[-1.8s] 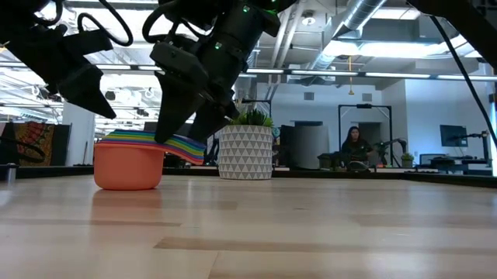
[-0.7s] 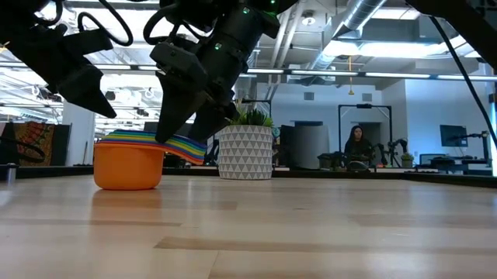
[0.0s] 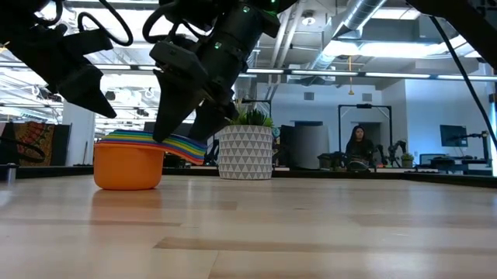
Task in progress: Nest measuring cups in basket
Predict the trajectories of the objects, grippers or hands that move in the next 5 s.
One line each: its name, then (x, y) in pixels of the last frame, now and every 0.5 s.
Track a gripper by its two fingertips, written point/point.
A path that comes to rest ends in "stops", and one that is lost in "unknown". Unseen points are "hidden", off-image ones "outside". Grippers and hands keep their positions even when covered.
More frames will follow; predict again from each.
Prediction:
stack of rainbow measuring cups: (138, 158) (138, 158) (138, 158) (138, 158) (138, 158) (143, 158) (146, 156) (150, 155) (155, 150) (154, 153) (138, 150)
robot's left gripper: (117, 113)/(118, 114) (117, 113)/(118, 114) (122, 96)/(123, 96) (121, 87)/(122, 87) (120, 88)/(121, 88) (120, 88)/(121, 88) (118, 89)/(120, 89) (118, 90)/(119, 90) (115, 92)/(117, 93) stops
robot's right gripper: (156, 139)/(186, 151) (152, 144)/(184, 155) (157, 154)/(187, 162) (161, 156)/(186, 162) (170, 159)/(187, 164) (174, 161)/(187, 164) (183, 160)/(193, 162) (188, 150)/(197, 152) (192, 143)/(201, 146) (198, 147)/(206, 149) (180, 138)/(190, 140)

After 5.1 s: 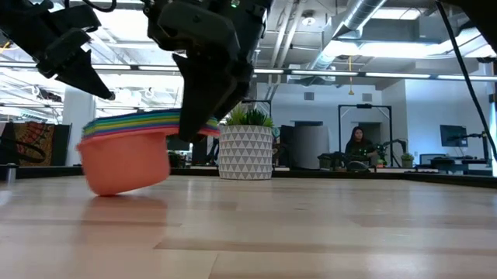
stack of rainbow measuring cups: (135, 150) (134, 150) (133, 150) (132, 150) (136, 153) (140, 156) stops
robot's left gripper: (112, 93)/(113, 93) (112, 94)/(113, 93) (112, 93)/(113, 93) (113, 93)/(114, 92) (113, 92)/(114, 92) (113, 93)/(114, 92) (116, 96)/(117, 95) (133, 99)/(135, 99) (128, 107)/(130, 105) (131, 95)/(133, 92) (109, 112)/(111, 111)
robot's right gripper: (184, 139)/(194, 141) (188, 147)/(198, 148) (180, 144)/(193, 146) (168, 140)/(181, 145) (178, 150)/(195, 154) (184, 78)/(200, 94) (234, 28)/(239, 52) (216, 62)/(219, 84) (212, 78)/(218, 92) (224, 94)/(226, 102) (221, 100)/(226, 105)

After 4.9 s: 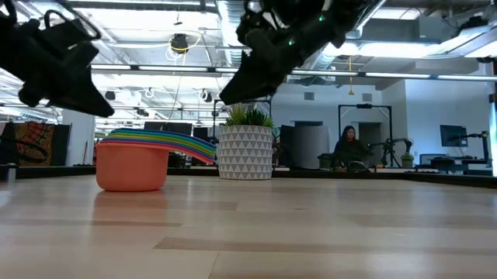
stack of rainbow measuring cups: (143, 158) (143, 158) (143, 158) (139, 158) (135, 157) (130, 158) (130, 158) (129, 158) (128, 158) (130, 157) (132, 156)
robot's left gripper: (114, 111)/(116, 110) (109, 80)/(112, 77) (119, 75)/(121, 72) (104, 85)/(103, 84) stops
robot's right gripper: (219, 98)/(224, 104) (220, 56)/(226, 74) (213, 43)/(223, 64) (173, 100)/(193, 118) (180, 144)/(195, 154) (160, 130)/(176, 143) (151, 127)/(168, 140) (155, 157)/(176, 166) (150, 158)/(169, 166) (153, 152)/(166, 158) (155, 153)/(169, 160)

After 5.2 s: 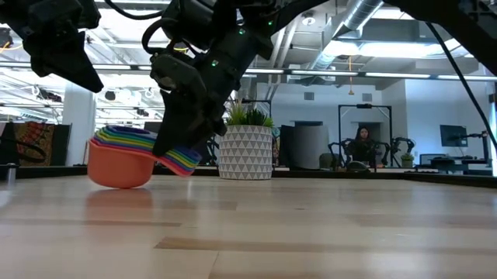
stack of rainbow measuring cups: (133, 156) (137, 157) (143, 150) (148, 150) (150, 150) (151, 150) (160, 152) (164, 156) stops
robot's left gripper: (104, 88)/(105, 86) (103, 88)/(104, 86) (102, 89)/(103, 87) (100, 90)/(101, 88) (100, 90)/(101, 87) (100, 90)/(102, 87) (95, 92)/(97, 89) (95, 91)/(97, 88) (103, 87)/(106, 84) (102, 114)/(105, 111) (110, 145)/(111, 145)
robot's right gripper: (156, 153)/(167, 160) (156, 146)/(168, 157) (153, 136)/(158, 143) (158, 131)/(159, 134) (161, 130)/(163, 135) (162, 125)/(165, 131) (178, 137)/(179, 142) (177, 133)/(180, 146) (186, 113)/(192, 137) (189, 124)/(199, 141) (199, 133)/(207, 139)

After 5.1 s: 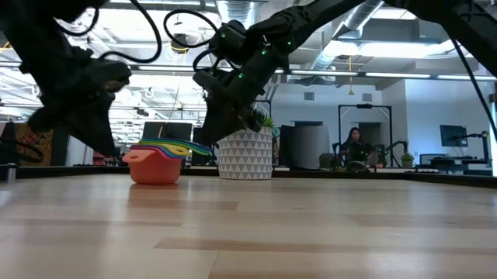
robot's left gripper: (113, 153)/(113, 153) (135, 160)/(135, 160) (144, 155)/(144, 155) (143, 155)/(143, 155) (143, 156)/(143, 156) (144, 156)/(144, 156) (147, 153)/(147, 153) (142, 155)/(142, 155) (111, 136)/(120, 127) (120, 146)/(136, 118) (129, 160)/(145, 131)
robot's right gripper: (200, 140)/(207, 145) (199, 144)/(204, 146) (189, 136)/(193, 140) (201, 142)/(204, 144) (203, 165)/(206, 167) (187, 155)/(190, 158) (174, 147)/(178, 151) (182, 153)/(186, 156) (199, 132)/(202, 136) (232, 78)/(234, 84) (239, 70)/(240, 76)

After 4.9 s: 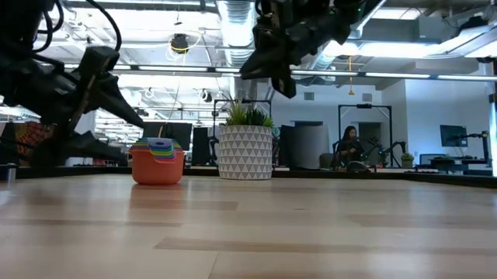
stack of rainbow measuring cups: (157, 160) (158, 160) (160, 160) (161, 160) (164, 159) (166, 158) (182, 148) (228, 113) (313, 53) (415, 35) hidden
robot's left gripper: (128, 154)/(143, 124) (144, 167)/(162, 138) (160, 166)/(179, 139) (169, 166)/(187, 139) (182, 160)/(194, 143) (183, 159)/(188, 152) (188, 157)/(192, 150) (226, 109)/(227, 99) (285, 48)/(283, 34) (419, 5)/outside outside
robot's right gripper: (239, 72)/(241, 78) (239, 65)/(241, 72) (241, 56)/(242, 64) (243, 51)/(244, 59) (245, 48)/(245, 56) (247, 48)/(247, 56) (251, 38)/(251, 46) outside/(286, 8) outside outside outside

